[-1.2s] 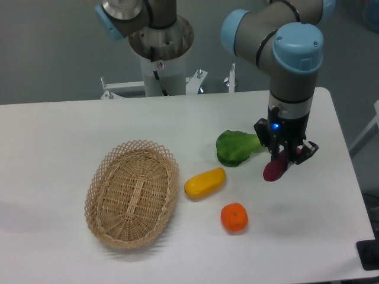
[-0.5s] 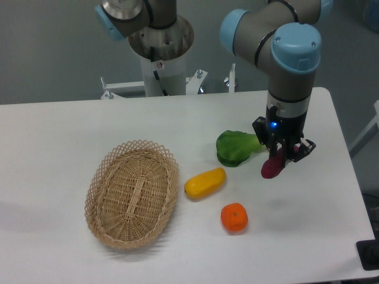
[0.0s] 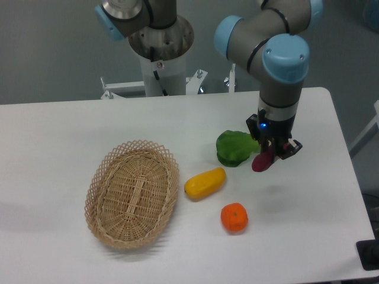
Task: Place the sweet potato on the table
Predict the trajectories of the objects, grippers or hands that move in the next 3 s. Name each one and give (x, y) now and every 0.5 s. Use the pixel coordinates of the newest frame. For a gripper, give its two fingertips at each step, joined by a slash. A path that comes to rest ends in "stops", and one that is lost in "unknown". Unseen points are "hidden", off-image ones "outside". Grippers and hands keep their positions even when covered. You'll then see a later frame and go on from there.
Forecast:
purple sweet potato: (266, 159) (262, 164) (263, 169) (262, 170) stops
gripper: (273, 157)/(267, 153) (266, 165)/(261, 160) (268, 170)/(262, 166) (266, 171)/(259, 166) (283, 177)/(257, 160) (298, 186)/(264, 176) (339, 182)/(297, 172)

